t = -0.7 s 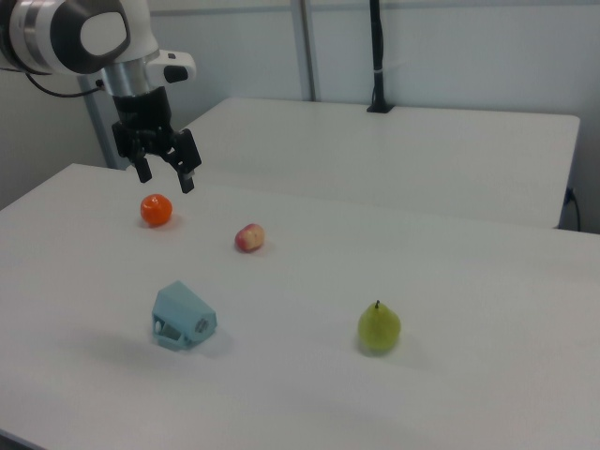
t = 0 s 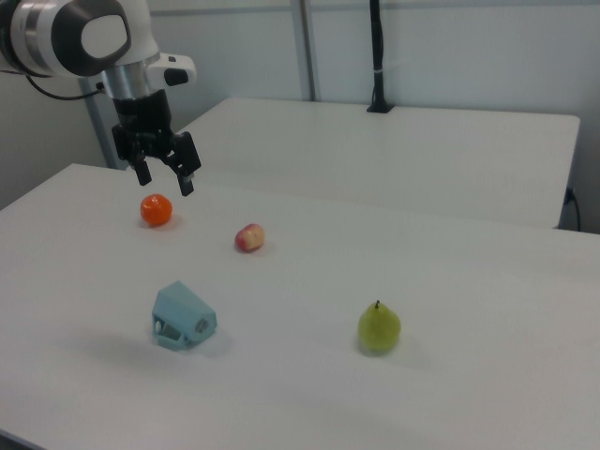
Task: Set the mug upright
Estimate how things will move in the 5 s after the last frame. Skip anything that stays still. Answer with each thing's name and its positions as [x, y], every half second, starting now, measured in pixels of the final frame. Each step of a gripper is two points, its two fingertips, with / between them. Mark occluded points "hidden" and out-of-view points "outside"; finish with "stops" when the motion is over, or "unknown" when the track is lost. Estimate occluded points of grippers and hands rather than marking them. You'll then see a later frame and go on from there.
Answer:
teal faceted mug: [184, 315] [184, 315] [184, 315] [184, 315] [183, 316] [182, 318] [181, 320] [179, 314] [171, 297] [161, 275] [158, 268]
black two-finger gripper: [144, 184]/[187, 194] [132, 206]/[171, 209] [137, 245]/[168, 240] [148, 282]/[173, 268] [159, 297]/[181, 281] [169, 301]/[185, 291] [179, 305]/[188, 300] [182, 304]/[189, 302] [178, 291]/[184, 289] [171, 272]/[177, 270] [169, 266]/[176, 265]

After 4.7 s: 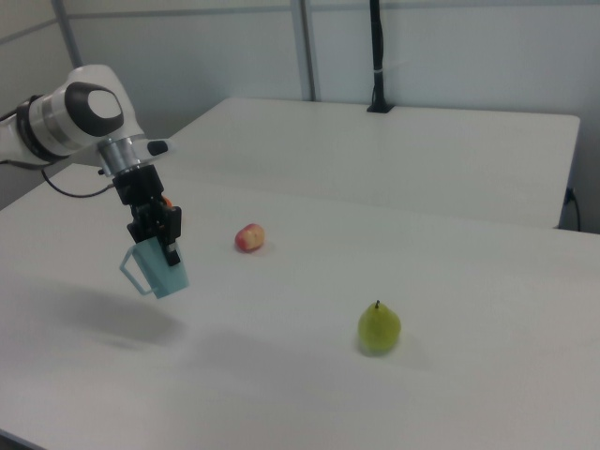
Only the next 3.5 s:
black two-finger gripper: [168, 264]/[174, 263] [170, 266]/[177, 266] [172, 268]/[179, 269] [167, 268]/[185, 269] [155, 262]/[193, 264] [150, 229]/[189, 233] [144, 196]/[185, 203] [141, 172]/[182, 181]

